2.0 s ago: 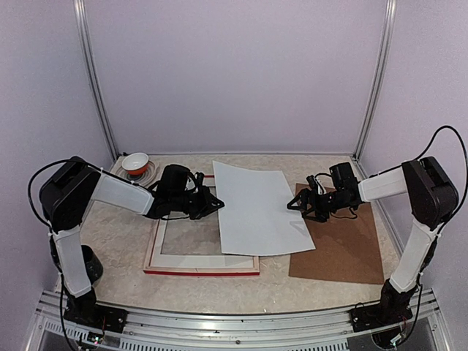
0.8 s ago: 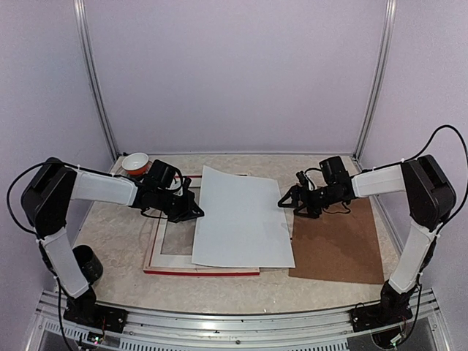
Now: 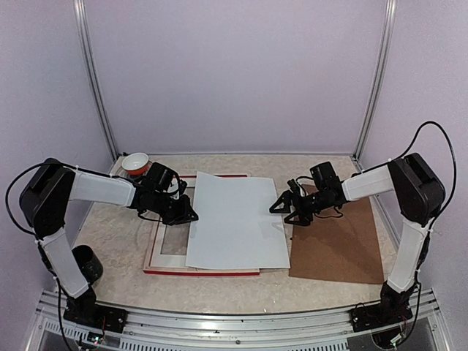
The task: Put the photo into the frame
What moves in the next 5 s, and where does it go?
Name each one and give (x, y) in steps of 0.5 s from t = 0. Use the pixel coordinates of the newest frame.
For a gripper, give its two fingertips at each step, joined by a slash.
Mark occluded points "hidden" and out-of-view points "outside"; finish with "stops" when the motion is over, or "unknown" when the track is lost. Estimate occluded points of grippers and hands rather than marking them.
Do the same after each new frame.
robot's left gripper: (196, 219)/(197, 218) (193, 221)/(198, 218) (191, 222)/(198, 218) (191, 222)/(198, 218) (190, 221)/(199, 217) (181, 212)/(195, 204) (161, 208)/(174, 199) (157, 216)/(171, 207) (156, 218)/(170, 209) (165, 221)/(181, 214) (166, 239)/(184, 235)
robot's right gripper: (270, 211)/(284, 221) (269, 211)/(282, 222) (268, 208)/(280, 219) (267, 208)/(280, 219) (267, 206)/(279, 216) (267, 205)/(279, 216) (264, 203)/(276, 214) (262, 205)/(276, 215) (261, 209)/(275, 218) stops

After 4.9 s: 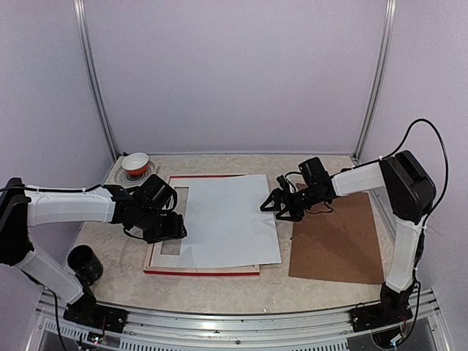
robot's left gripper: (167, 239)/(186, 234) (160, 245)/(180, 242) (162, 249)/(181, 246) (162, 251)/(180, 247) (162, 251)/(181, 247) (163, 250)/(181, 245) (161, 245)/(180, 240) stops

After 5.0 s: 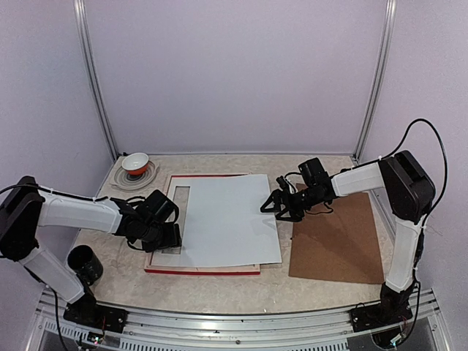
white photo sheet: (230, 216) (230, 216) (230, 216) (230, 216) (231, 216) (231, 216) (231, 216) (231, 216) (229, 216) (232, 216) (239, 215)
robot's left gripper: (163, 246)/(181, 241) (167, 239)/(185, 233) (176, 243)/(193, 237) (184, 243)/(200, 236) (184, 242)/(200, 235) (182, 240)/(197, 232) (182, 241)/(197, 233) (182, 241)/(197, 233) (183, 241)/(198, 233) (181, 238)/(195, 230) (182, 237)/(196, 229)
robot's right gripper: (261, 211)/(276, 218) (260, 211)/(275, 219) (260, 211)/(275, 219) (260, 211)/(275, 219) (263, 211)/(275, 220) (263, 210)/(275, 220) (264, 210)/(275, 219) (267, 208)/(271, 215) (267, 212)/(269, 216) (269, 214)/(269, 214) (277, 209)/(277, 209)

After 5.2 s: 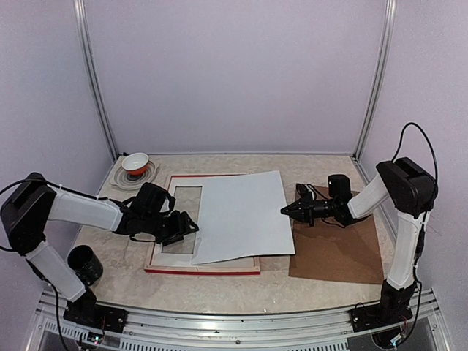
white photo sheet: (242, 214) (246, 212) (248, 210) (251, 207) (252, 204) (252, 204) (252, 206) (251, 209) (248, 213) (245, 214) (242, 214)
robot's left gripper: (184, 238)/(198, 229) (191, 235)/(205, 227) (193, 235)/(207, 226) (197, 235)/(211, 226) (203, 234)/(216, 223) (199, 241)/(215, 230) (207, 244)/(221, 231) (208, 237)/(219, 224) (208, 235)/(218, 224) (208, 232)/(217, 225) (205, 232)/(211, 229)
robot's right gripper: (282, 211)/(282, 211) (285, 208)/(285, 208) (286, 201)/(286, 201) (287, 193)/(287, 193) (287, 191)/(287, 191) (287, 191)/(287, 191) (287, 192)/(287, 192) (285, 205)/(285, 205) (285, 212)/(285, 212) (283, 211)/(283, 211) (278, 207)/(280, 210)

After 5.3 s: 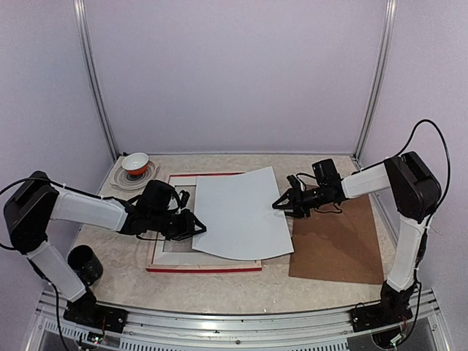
white photo sheet: (240, 214) (236, 214) (232, 215) (230, 215) (226, 216) (222, 216) (219, 216) (214, 215) (211, 215) stops
robot's left gripper: (201, 232)/(205, 230) (195, 232)/(200, 230) (189, 232)/(194, 231) (181, 233)/(186, 232) (170, 230)/(177, 227) (159, 225)/(168, 221) (154, 229)/(164, 224) stops
robot's right gripper: (273, 207)/(277, 212) (267, 206)/(273, 211) (262, 206)/(269, 212) (260, 206)/(268, 211) (258, 209)/(267, 213) (254, 210)/(264, 214) (250, 208)/(261, 211) (246, 209)/(256, 212) (242, 209)/(248, 213) (244, 214)/(244, 214) (239, 189)/(239, 189)

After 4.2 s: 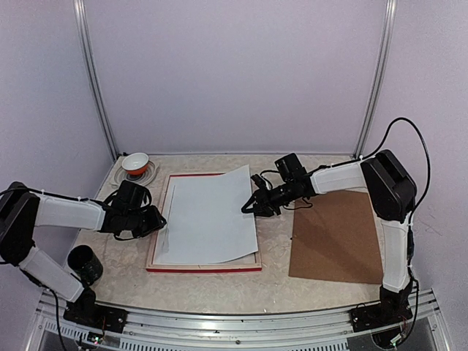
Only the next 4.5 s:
robot's right gripper: (243, 211)/(246, 214) (242, 206)/(242, 206) (239, 195)/(239, 195) (241, 209)/(241, 209) (242, 213)/(243, 214) (240, 212)/(241, 213) (241, 212)/(241, 212) (238, 214)/(239, 215) stops

